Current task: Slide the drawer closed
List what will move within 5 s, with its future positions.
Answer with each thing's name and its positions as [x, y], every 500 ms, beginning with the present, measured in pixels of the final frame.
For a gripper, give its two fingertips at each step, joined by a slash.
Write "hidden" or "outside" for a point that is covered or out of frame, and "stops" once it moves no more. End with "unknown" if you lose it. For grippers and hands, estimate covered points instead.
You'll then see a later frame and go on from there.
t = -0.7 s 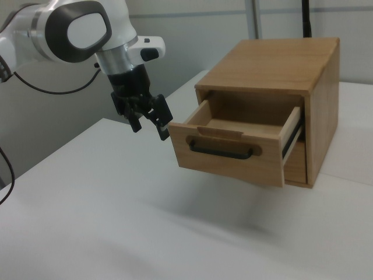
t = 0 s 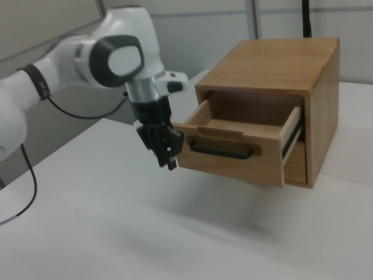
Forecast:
wooden drawer with black handle: [239, 135] [245, 127] [252, 119] [258, 111] [262, 103] stops
gripper: [174, 168]/[164, 165] [184, 163]/[184, 163] [195, 145]/[195, 145] [215, 119]/[215, 119] [221, 107]/[221, 107] [218, 112]/[218, 112] [188, 125]/[187, 125] [164, 132]/[156, 130] [165, 135]/[144, 128] [166, 134]/[141, 125] [167, 134]/[142, 126]

